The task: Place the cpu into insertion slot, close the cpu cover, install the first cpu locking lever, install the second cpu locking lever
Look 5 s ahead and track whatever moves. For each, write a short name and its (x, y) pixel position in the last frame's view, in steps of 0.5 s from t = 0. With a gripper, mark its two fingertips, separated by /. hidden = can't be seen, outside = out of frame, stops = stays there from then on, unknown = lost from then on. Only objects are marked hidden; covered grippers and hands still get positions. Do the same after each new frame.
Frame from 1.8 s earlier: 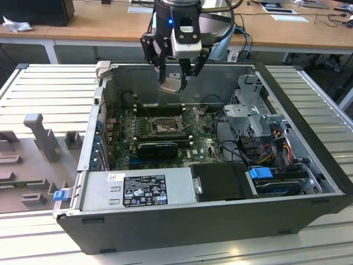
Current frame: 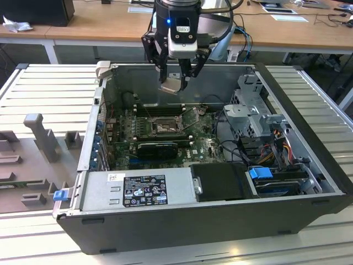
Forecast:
silver CPU chip: (172, 86) (172, 86) (172, 87) (173, 87) (173, 88) (173, 89) (173, 89) (173, 90) (174, 92) (174, 94) (173, 96)
gripper: (183, 89)/(165, 82) (183, 89)/(166, 82) (183, 90)/(167, 82) (183, 91)/(168, 82) (183, 92)/(168, 84) (183, 93)/(168, 85) (183, 95)/(169, 85) (182, 96)/(170, 86) (182, 98)/(172, 87) (181, 100)/(173, 89) (181, 103)/(174, 92)

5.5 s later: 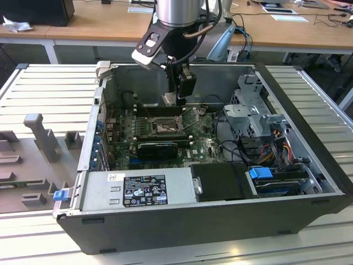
silver CPU chip: (173, 98) (173, 101) (172, 104) (172, 108) (171, 110) (171, 112) (170, 115) (170, 117) (169, 118) stops
gripper: (180, 106)/(174, 94) (179, 108)/(174, 96) (178, 110)/(174, 98) (177, 114)/(174, 102) (176, 118)/(173, 106) (175, 120)/(173, 108) (175, 123)/(172, 111) (174, 124)/(171, 112) (173, 125)/(171, 114) stops

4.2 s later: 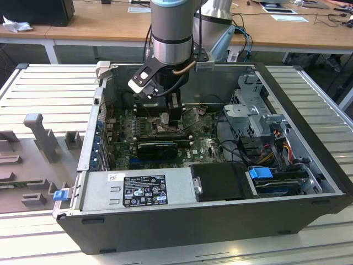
gripper: (173, 126)/(171, 114) (173, 127)/(170, 115) (172, 127)/(170, 116) (170, 128)/(169, 116) (170, 129)/(168, 118) stops

